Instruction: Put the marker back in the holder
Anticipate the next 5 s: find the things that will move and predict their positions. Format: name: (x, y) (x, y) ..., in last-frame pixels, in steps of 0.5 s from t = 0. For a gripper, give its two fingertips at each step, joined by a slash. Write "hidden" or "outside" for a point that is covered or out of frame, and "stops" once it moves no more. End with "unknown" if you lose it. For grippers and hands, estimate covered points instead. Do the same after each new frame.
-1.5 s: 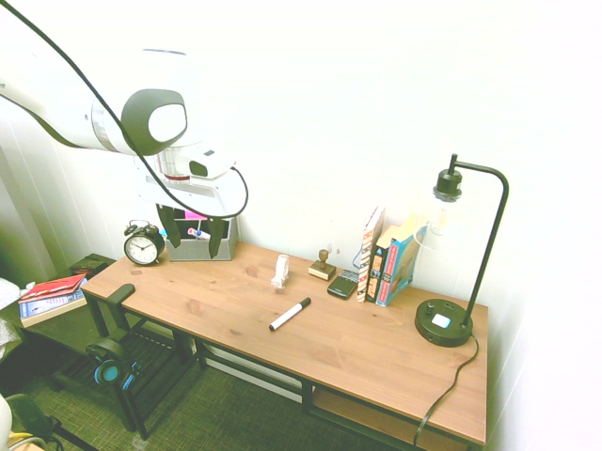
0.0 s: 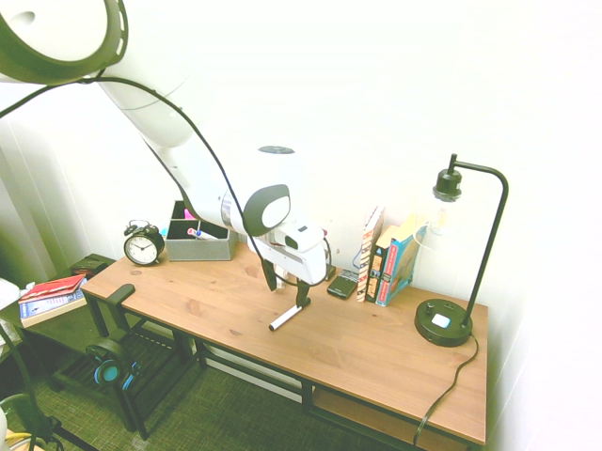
white marker with black cap: (290, 314) (290, 314) (290, 314) (290, 314) (283, 310) (209, 256) (125, 216) (142, 213) (162, 217) (170, 220) (175, 228)
gripper: (299, 304)/(275, 288) (301, 320)/(277, 304) (299, 315)/(278, 302) (295, 315)/(283, 307) (289, 312)/(287, 311) (207, 254)/(206, 252) (132, 218)/(131, 216) (145, 214)/(145, 212) (167, 222)/(167, 220) (172, 222)/(172, 220) (174, 227)/(174, 220)

